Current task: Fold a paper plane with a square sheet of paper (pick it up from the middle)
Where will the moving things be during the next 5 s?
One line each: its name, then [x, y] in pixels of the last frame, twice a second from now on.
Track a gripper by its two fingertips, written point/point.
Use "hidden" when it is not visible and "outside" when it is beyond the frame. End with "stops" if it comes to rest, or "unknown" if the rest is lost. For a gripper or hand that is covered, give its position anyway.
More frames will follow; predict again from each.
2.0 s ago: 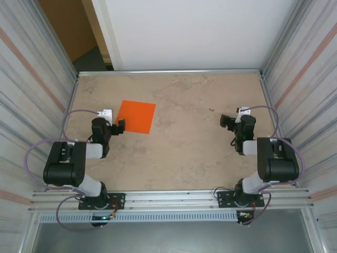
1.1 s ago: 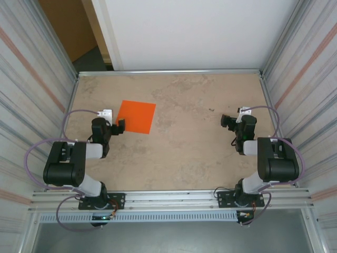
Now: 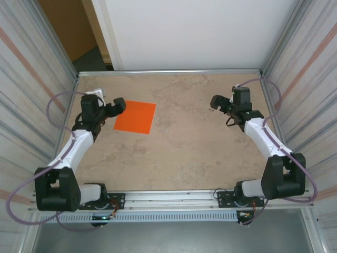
orange paper sheet: [135, 116] [135, 116] [135, 116] [140, 120] [171, 139] [178, 144] [178, 143] [177, 142] [176, 140] stops
robot's left gripper: [106, 106]/[122, 101] [128, 110]/[137, 105] [127, 111]/[131, 109] [133, 120]/[136, 119] [165, 140]/[167, 139] [167, 136]/[170, 135] [165, 139]/[167, 138] [165, 140]/[167, 139] [167, 140]/[168, 139] [167, 139]/[173, 134] [167, 139]/[176, 132]
robot's right gripper: [215, 101]/[232, 107] [198, 109]/[207, 117] [197, 112]/[204, 119] [197, 114]/[204, 121] [194, 122]/[201, 128] [191, 133]/[197, 137] [191, 137]/[195, 140] [191, 140]/[195, 142] [186, 136]/[190, 139] [183, 134]/[186, 136] [180, 135]/[183, 137]

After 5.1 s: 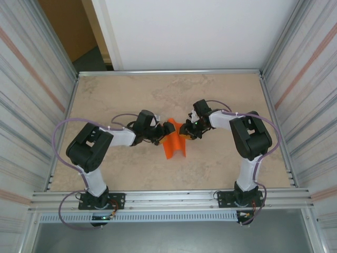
orange paper sheet: [175, 138] [172, 139] [173, 135] [176, 119] [176, 119] [176, 119] [186, 118] [182, 124] [170, 132] stops
robot's left gripper: [167, 139]/[176, 132] [167, 140]/[174, 135] [169, 134]/[171, 132] [175, 116]/[176, 115] [172, 115]/[174, 114] [172, 118]/[174, 116] [160, 124]/[165, 118] [145, 130]/[153, 120] [151, 139]/[160, 131] [162, 137]/[169, 132] [163, 137]/[171, 133]
robot's right gripper: [179, 135]/[183, 137] [175, 136]/[179, 138] [190, 118]/[195, 123] [182, 115]/[188, 120] [184, 114]/[186, 116] [183, 117]/[184, 118] [191, 116]/[191, 116] [181, 113]/[181, 113] [171, 127]/[171, 127] [173, 128]/[173, 128] [174, 128]/[174, 128]

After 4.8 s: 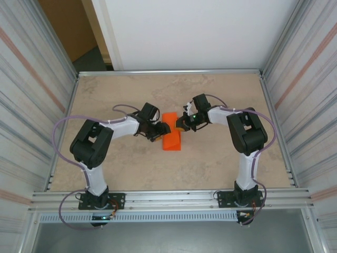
robot's right gripper: [174, 128]/[174, 128] [174, 128]/[175, 129] [187, 119]/[190, 121] [189, 124]/[191, 126] [187, 128]/[189, 130] [184, 128]/[186, 130] [182, 130]/[184, 131] [176, 130]/[177, 131] [176, 132]/[177, 132] [177, 134]/[177, 134] [178, 135]/[178, 135]

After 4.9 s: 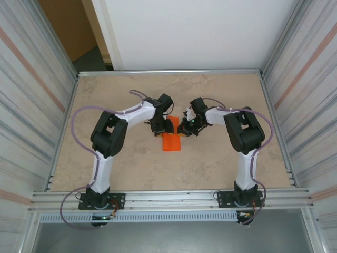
robot's left gripper: [163, 136]/[171, 135] [172, 127]/[174, 126] [175, 136]/[175, 136] [169, 136]/[169, 136] [165, 136]/[165, 136] [167, 130]/[167, 130] [167, 130]/[167, 130] [160, 123]/[160, 123] [169, 127]/[169, 127] [156, 116]/[156, 116] [168, 120]/[168, 120]

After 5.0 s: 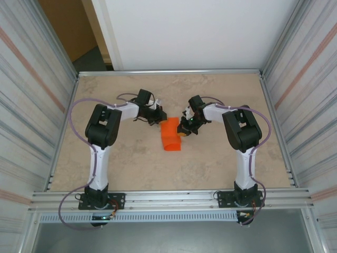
robot's left gripper: [167, 120]/[167, 120] [157, 112]/[157, 112] [169, 131]/[169, 131] [159, 127]/[159, 127] [172, 137]/[172, 137] [160, 143]/[160, 143] [169, 139]/[169, 139] [162, 147]/[162, 147] [170, 141]/[170, 141] [165, 153]/[165, 153] [162, 140]/[164, 139]

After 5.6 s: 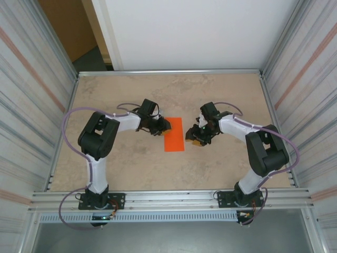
robot's right gripper: [186, 140]/[192, 143] [182, 144]/[187, 146] [182, 145]/[186, 147] [181, 144]/[184, 145] [179, 137]/[183, 140] [180, 141]/[183, 142] [184, 143]/[184, 143] [185, 143]/[185, 143] [177, 137]/[177, 137] [174, 137]/[174, 137] [172, 136]/[172, 136]

